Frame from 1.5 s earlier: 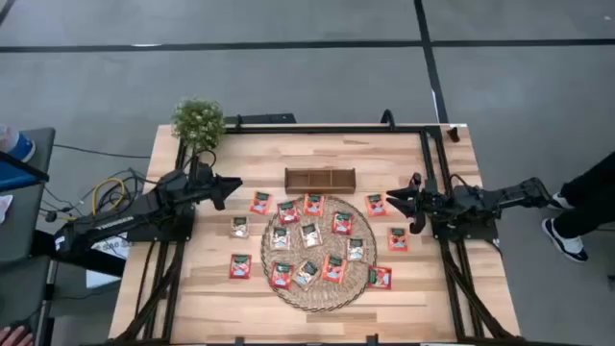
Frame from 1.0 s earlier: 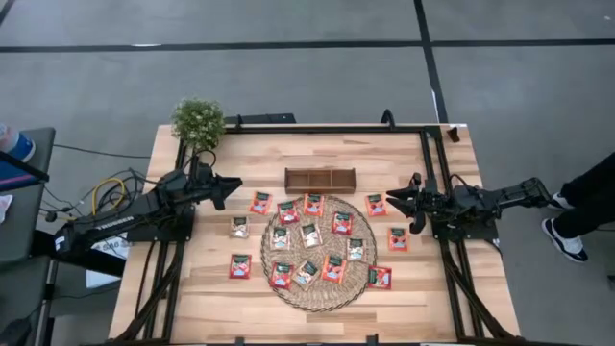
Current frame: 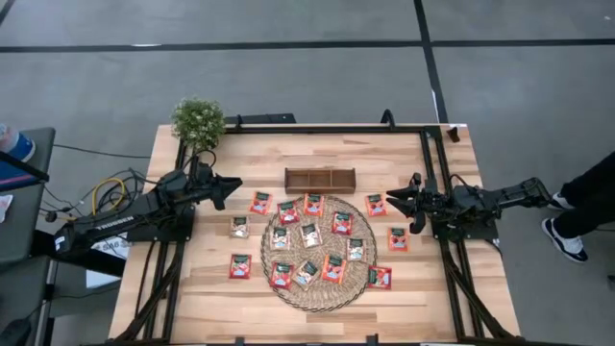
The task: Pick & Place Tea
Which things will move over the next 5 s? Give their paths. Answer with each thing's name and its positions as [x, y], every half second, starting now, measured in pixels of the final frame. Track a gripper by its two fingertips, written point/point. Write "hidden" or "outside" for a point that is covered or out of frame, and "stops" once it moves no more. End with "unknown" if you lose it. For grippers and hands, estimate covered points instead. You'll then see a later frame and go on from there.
robot's right gripper: [385, 199]/[386, 193] [386, 199]/[386, 193] [386, 199]/[386, 193] [389, 193]/[389, 188] [394, 183]/[394, 178] [395, 180]/[397, 174] [396, 203]/[399, 198] [395, 207]/[398, 202] [384, 202]/[386, 197] [377, 201]/[380, 197] [375, 200]/[384, 191]

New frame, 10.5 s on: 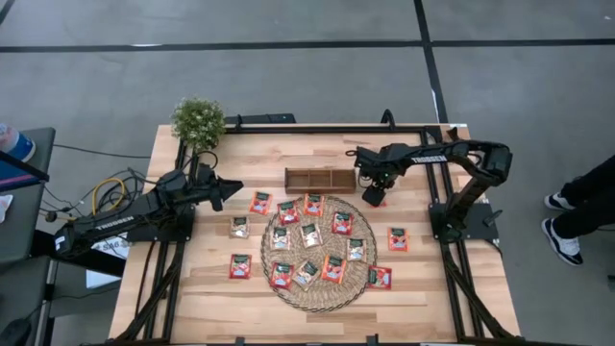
orange tea bag: [376, 196] [376, 196] [377, 195] [382, 193] hidden hidden hidden hidden hidden hidden [341, 176]
robot's right gripper: [377, 194]/[383, 185] [377, 194]/[382, 187] [379, 193]/[380, 191] [383, 190]/[383, 190] [377, 170]/[377, 170] [350, 163]/[350, 163] [344, 163]/[344, 163] [345, 164]/[345, 164] [345, 165]/[345, 165] [343, 166]/[346, 164] [344, 165]/[348, 161]

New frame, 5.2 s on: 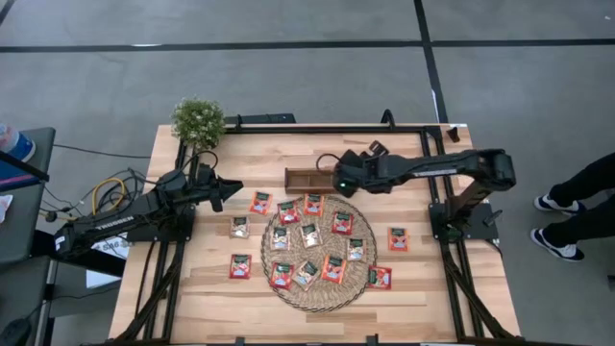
orange tea bag: [398, 239] [398, 239] [398, 239] [398, 239] [397, 239] [397, 238] [397, 237] [396, 233] [394, 229] hidden [355, 163]
robot's right gripper: [354, 164]/[357, 160] [390, 204]/[392, 198] [396, 221]/[399, 210] [400, 232]/[403, 219] [398, 232]/[401, 219] [396, 231]/[399, 219] [399, 231]/[403, 221] [402, 230]/[403, 228] [397, 220]/[397, 220] [381, 190]/[381, 190] [367, 164]/[367, 164]

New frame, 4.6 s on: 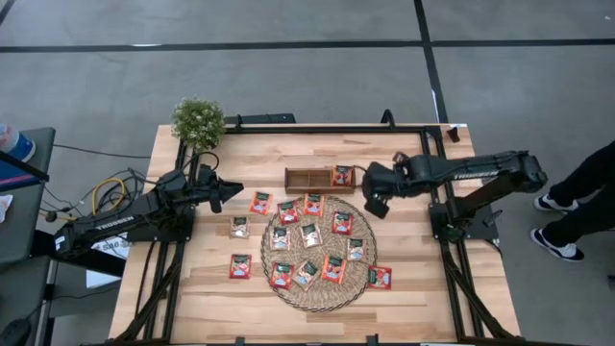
orange tea bag: hidden [355, 163] [346, 169] [339, 172] [340, 171] [340, 172] stops
robot's right gripper: [378, 183]/[378, 183] [365, 162]/[365, 162] [353, 166]/[353, 166] [344, 169]/[344, 169] [349, 166]/[349, 166] [347, 169]/[347, 169] [348, 174]/[348, 174] [348, 174]/[348, 174] [348, 174]/[347, 168] [358, 181]/[358, 173] [374, 211]/[373, 203]

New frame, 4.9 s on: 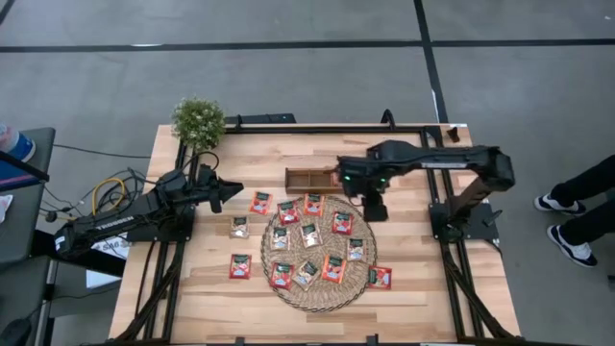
robot's right gripper: [367, 204]/[365, 196] [385, 241]/[384, 233] [382, 267]/[380, 259] [377, 277]/[374, 267] [374, 275]/[370, 266] [349, 266]/[345, 254] [331, 266]/[329, 253] [332, 265]/[333, 252] [335, 262]/[336, 250] [336, 261]/[337, 252] [336, 259]/[337, 256]

